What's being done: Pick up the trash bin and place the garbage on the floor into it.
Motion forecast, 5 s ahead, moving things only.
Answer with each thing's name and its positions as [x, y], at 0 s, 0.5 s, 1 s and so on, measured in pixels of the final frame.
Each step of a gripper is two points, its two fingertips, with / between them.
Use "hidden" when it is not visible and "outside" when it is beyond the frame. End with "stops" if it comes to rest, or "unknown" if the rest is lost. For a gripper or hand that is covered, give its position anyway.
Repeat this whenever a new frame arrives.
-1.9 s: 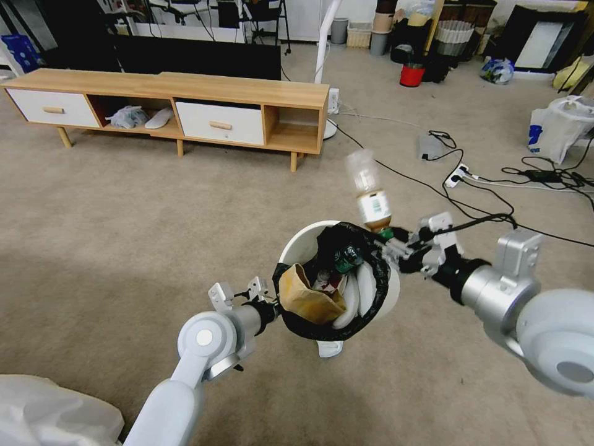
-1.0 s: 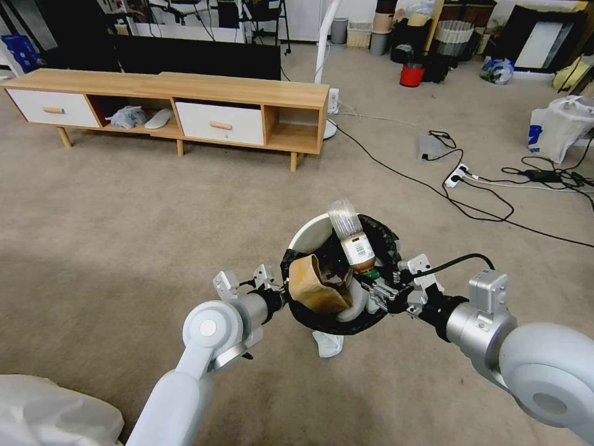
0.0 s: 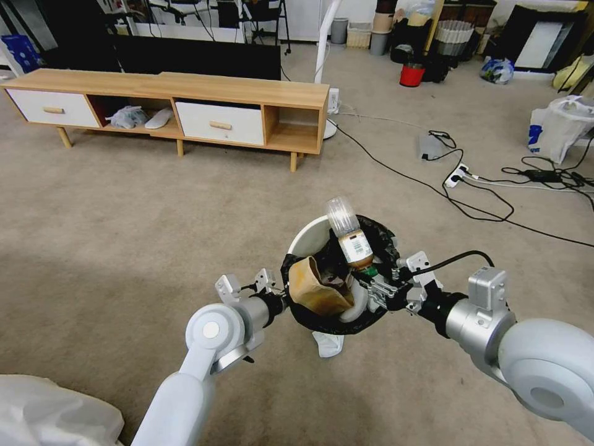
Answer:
white trash bin with black liner: [342, 275] [340, 275] [336, 273] [330, 278] [321, 283] [310, 289] [298, 296] [292, 297] [291, 295] [290, 290] [291, 286]
plastic bottle with green cap: [351, 236] [329, 267] [327, 266] [318, 272] [309, 277] [298, 282] [287, 287] [282, 287] [281, 284] [280, 280] [281, 277]
robot's left gripper: [308, 288]/[308, 288] [306, 290]/[306, 290] [303, 290]/[303, 290] [298, 295]/[299, 295] [288, 298]/[288, 298] [273, 297]/[273, 297] [259, 310]/[259, 310] [261, 313]/[261, 313] [257, 305]/[257, 305] [256, 300]/[257, 300] [259, 297]/[259, 297]
robot's right gripper: [372, 264]/[354, 273] [382, 258]/[347, 278] [380, 253]/[343, 275] [381, 230]/[341, 253] [403, 194]/[358, 216] [434, 193]/[388, 212] [445, 223]/[399, 240] [453, 234]/[406, 250] [453, 237]/[406, 253] stops

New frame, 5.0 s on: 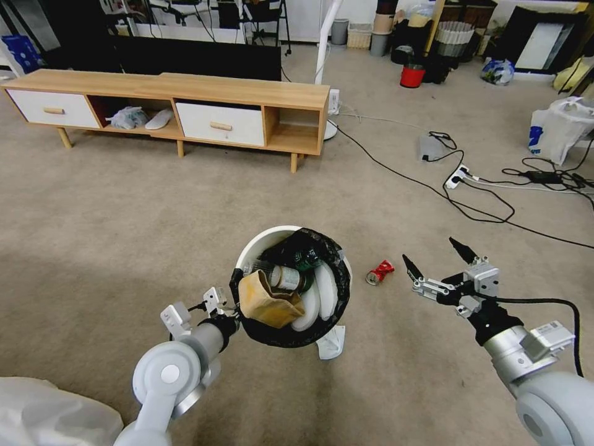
white trash bin with black liner: [291, 286] [296, 282] [295, 282] [293, 280] [285, 273] [278, 269] [276, 268] [278, 270] stops
plastic bottle with green cap: [281, 277] [285, 273] [285, 273] [283, 271] [276, 265] [268, 262] stops
light blue face mask: [329, 341] [330, 353] [331, 355] [332, 361] [333, 369] stops
robot's left gripper: [259, 297]/[259, 297] [262, 294]/[262, 294] [262, 294]/[262, 294] [262, 294]/[262, 294] [254, 286]/[254, 286] [246, 283]/[246, 283] [249, 284]/[249, 284] [255, 288]/[255, 288] [251, 287]/[251, 287] stops
robot's right gripper: [453, 242]/[406, 257] [457, 244]/[410, 259] [458, 241]/[410, 257] [454, 242]/[407, 257] [421, 261]/[382, 280] [394, 269]/[361, 287] [392, 297]/[362, 314] [391, 317]/[362, 333] [369, 329]/[340, 341] [360, 343]/[331, 351] [357, 355]/[329, 360]

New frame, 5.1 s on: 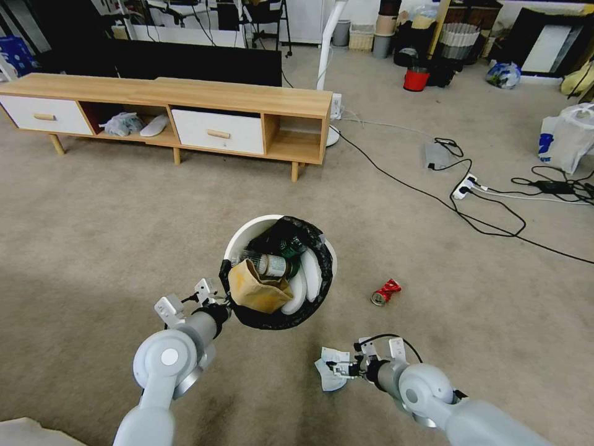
white trash bin with black liner: [278, 272] [277, 274] [277, 276] [277, 278] [275, 277] [273, 277] [273, 277] [276, 278] [277, 280] [278, 281] [283, 284]
plastic bottle with green cap: [268, 265] [266, 267] [267, 269] [267, 270] [265, 270] [263, 270] [262, 270] [266, 271] [266, 272] [267, 274] [273, 276]
light blue face mask: [333, 369] [333, 369] [333, 369] [333, 369] [332, 369] [332, 369] [331, 369] [331, 369] [331, 368] [334, 364] [346, 351]
robot's right gripper: [356, 358]/[327, 363] [354, 363]/[325, 367] [365, 363]/[337, 366] [367, 362]/[338, 365] [356, 363]/[328, 367] [345, 362]/[317, 365] [333, 361]/[306, 365] [339, 362]/[319, 365] [335, 363]/[330, 364] [337, 357]/[337, 357] [350, 345]/[350, 345]

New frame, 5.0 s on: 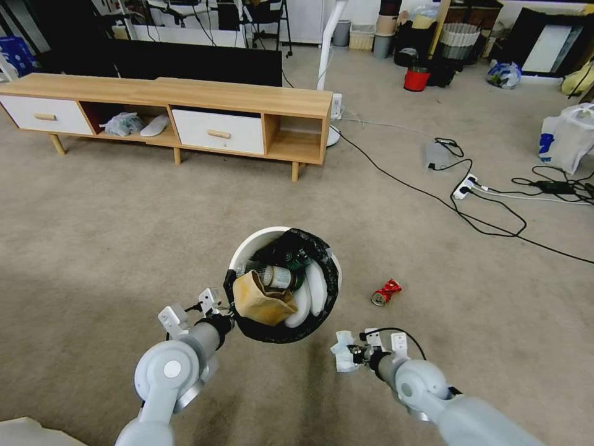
white trash bin with black liner: [283, 284] [291, 295] [301, 296] [307, 303] [314, 309] [321, 315] [333, 309] [338, 307] stops
plastic bottle with green cap: [273, 276] [281, 284] [291, 286] [296, 293] [302, 300] [308, 307] [317, 303] [321, 301] [323, 302] [326, 300] [326, 297]
light blue face mask: [346, 351] [376, 330] [394, 292] [382, 275] [370, 259] [357, 242] [339, 276] [337, 291] [345, 290] [346, 291] [342, 298]
robot's left gripper: [252, 297]/[252, 297] [257, 304]/[257, 304] [266, 304]/[266, 304] [258, 311]/[258, 311] [266, 322]/[266, 322] [285, 326]/[285, 326] [297, 324]/[297, 324] [301, 323]/[301, 322] [300, 326]/[300, 326] [303, 325]/[303, 325] [305, 320]/[305, 320]
robot's right gripper: [350, 345]/[350, 345] [379, 325]/[379, 325] [401, 285]/[400, 285] [403, 252]/[403, 252] [394, 227]/[394, 227] [362, 233]/[362, 233] [342, 267]/[342, 267] [342, 281]/[341, 281] [351, 279]/[351, 279] [356, 277]/[352, 281] [364, 278]/[343, 302]

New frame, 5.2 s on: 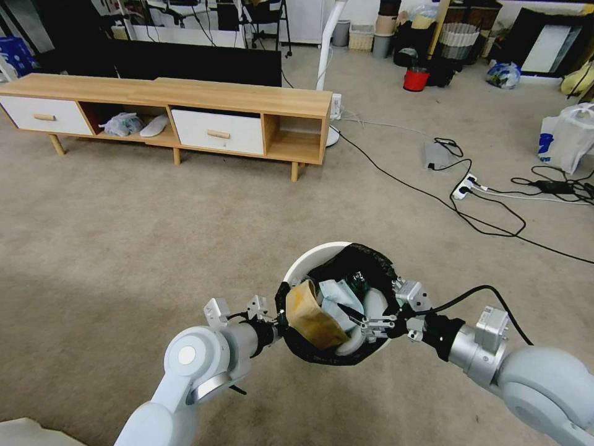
white trash bin with black liner: [338, 303] [336, 301] [334, 297] [334, 295] [335, 294] [335, 293] [333, 294] [334, 302] [329, 304] [322, 300] [315, 292]
light blue face mask: [340, 302] [338, 300] [335, 295] [334, 293] [333, 293] [332, 292] [330, 293] [333, 299] [330, 300] [324, 296] [317, 289]
robot's left gripper: [303, 318]/[303, 318] [302, 317]/[302, 316] [300, 316]/[300, 316] [301, 315]/[301, 315] [301, 314]/[301, 314] [298, 310]/[298, 310] [294, 312]/[294, 312] [294, 317]/[295, 316] [294, 322]/[294, 322] [285, 313]/[285, 313] [279, 306]/[279, 306]
robot's right gripper: [369, 277]/[342, 308] [369, 274]/[341, 307] [366, 268]/[337, 302] [360, 258]/[329, 296] [357, 247]/[324, 287] [381, 211]/[344, 248] [440, 188]/[394, 222] [496, 203]/[442, 227] [528, 219]/[469, 238] [544, 231]/[480, 246] [543, 241]/[479, 254]

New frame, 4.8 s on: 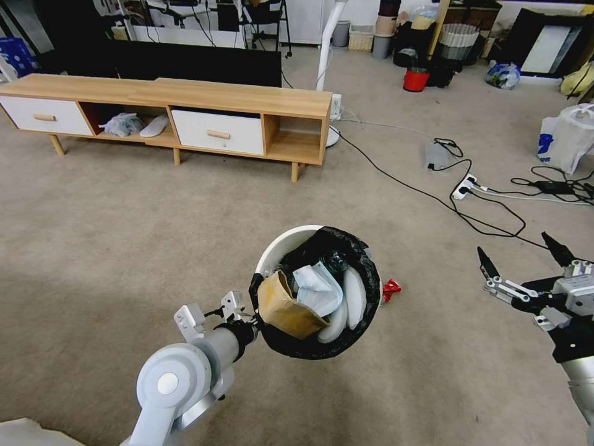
robot's right gripper: [546, 237]/[482, 250] [539, 243]/[477, 256] [543, 244]/[480, 256] [548, 243]/[485, 253] [549, 242]/[485, 253] [547, 242]/[484, 253] [546, 242]/[483, 253] [545, 243]/[483, 254] [544, 243]/[482, 254] [544, 243]/[482, 254] [515, 246]/[460, 260]

